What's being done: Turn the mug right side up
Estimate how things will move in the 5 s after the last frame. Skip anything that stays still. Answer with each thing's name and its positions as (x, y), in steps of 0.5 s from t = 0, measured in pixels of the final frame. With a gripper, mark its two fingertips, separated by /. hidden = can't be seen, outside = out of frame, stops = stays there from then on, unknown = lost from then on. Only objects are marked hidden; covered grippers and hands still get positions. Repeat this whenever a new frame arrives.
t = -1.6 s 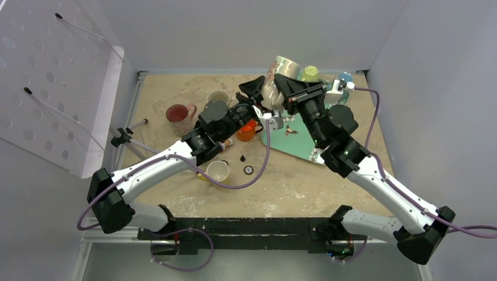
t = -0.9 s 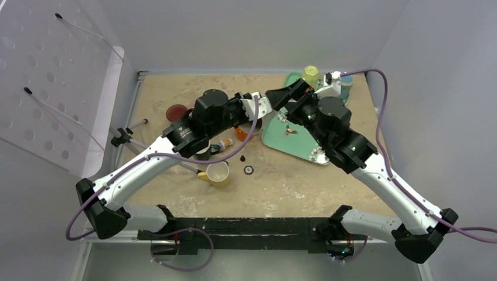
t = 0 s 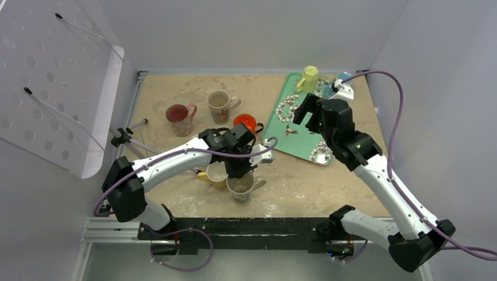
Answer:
blue butterfly mug: (342, 86) (342, 86) hidden hidden hidden hidden (339, 86) (337, 88) hidden (330, 73) (305, 57)
robot's left gripper: (241, 175)/(241, 177) (247, 169)/(249, 179) (249, 147)/(252, 169) (219, 115)/(235, 134) (202, 109)/(222, 121) (204, 98)/(224, 108) (205, 96)/(225, 107) (205, 96)/(225, 107) (206, 97)/(226, 108) (220, 104)/(236, 115) (241, 94)/(252, 103)
robot's right gripper: (296, 110)/(320, 118) (310, 106)/(332, 114) (311, 95)/(334, 104) (315, 78)/(338, 85) (323, 81)/(340, 89) (334, 82)/(343, 87) (334, 87)/(341, 91) (331, 89)/(340, 92) (333, 91)/(336, 92) (328, 89)/(331, 90) (309, 69)/(312, 69)

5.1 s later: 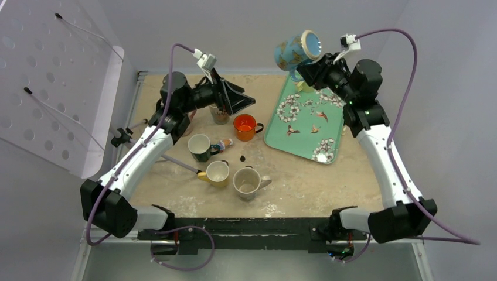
blue butterfly mug: (297, 52) (272, 57) (262, 70) (235, 87) (206, 74) (194, 77) (199, 88) (197, 97) (196, 105) stops
robot's left gripper: (244, 90)/(254, 99) (249, 75)/(255, 85) (252, 77)/(253, 79) (236, 95)/(236, 95) (213, 71)/(213, 71) (201, 77)/(202, 78) (206, 88)/(207, 89) (205, 97)/(206, 97) (201, 109)/(202, 109) (201, 110)/(202, 111) (197, 92)/(205, 97)
robot's right gripper: (299, 67)/(303, 66) (277, 74)/(279, 73) (265, 86)/(266, 85) (264, 87)/(280, 85) (286, 80)/(306, 84) (286, 87)/(307, 91) (288, 94)/(308, 98) (291, 96)/(311, 100) (291, 101)/(312, 105) (295, 98)/(315, 104) (299, 82)/(316, 91)

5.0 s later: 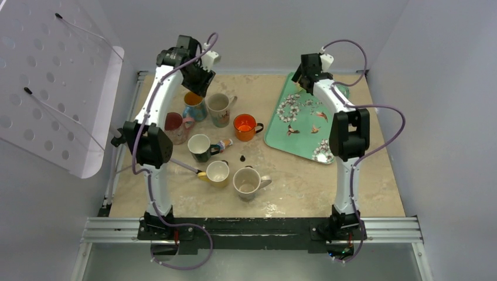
lime green faceted mug: (309, 79) hidden hidden hidden (310, 71) (308, 51) (284, 52) (278, 54) (262, 74) (263, 121) (256, 137)
robot's left gripper: (197, 91)/(205, 96) (197, 84)/(206, 90) (198, 83)/(207, 89) (201, 81)/(210, 87) (216, 88)/(225, 92) (241, 75)/(251, 80) (263, 57)/(267, 61) (273, 60)/(273, 61) (266, 75)/(267, 76) (260, 138)/(261, 139) (249, 155)/(249, 156)
robot's right gripper: (299, 80)/(315, 89) (302, 81)/(314, 87) (310, 88)/(317, 92) (311, 89)/(313, 90) (306, 83)/(308, 84) (300, 68)/(302, 68) (276, 72)/(277, 71) (266, 76)/(267, 76) (270, 85)/(284, 85) (311, 104)/(333, 112) (315, 111)/(338, 119)

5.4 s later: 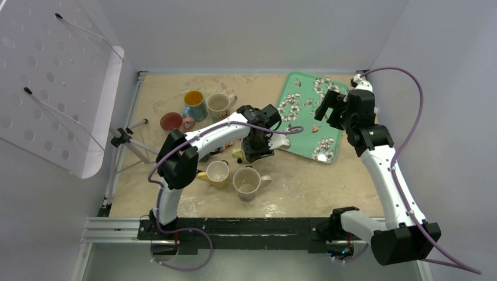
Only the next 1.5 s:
robot's left gripper: (250, 153)/(251, 162) (230, 113)/(240, 131) (184, 137)/(205, 150) (169, 145)/(193, 149)
robot's right gripper: (317, 111)/(340, 118) (317, 112)/(340, 118) (336, 118)/(358, 128) (339, 127)/(359, 139)

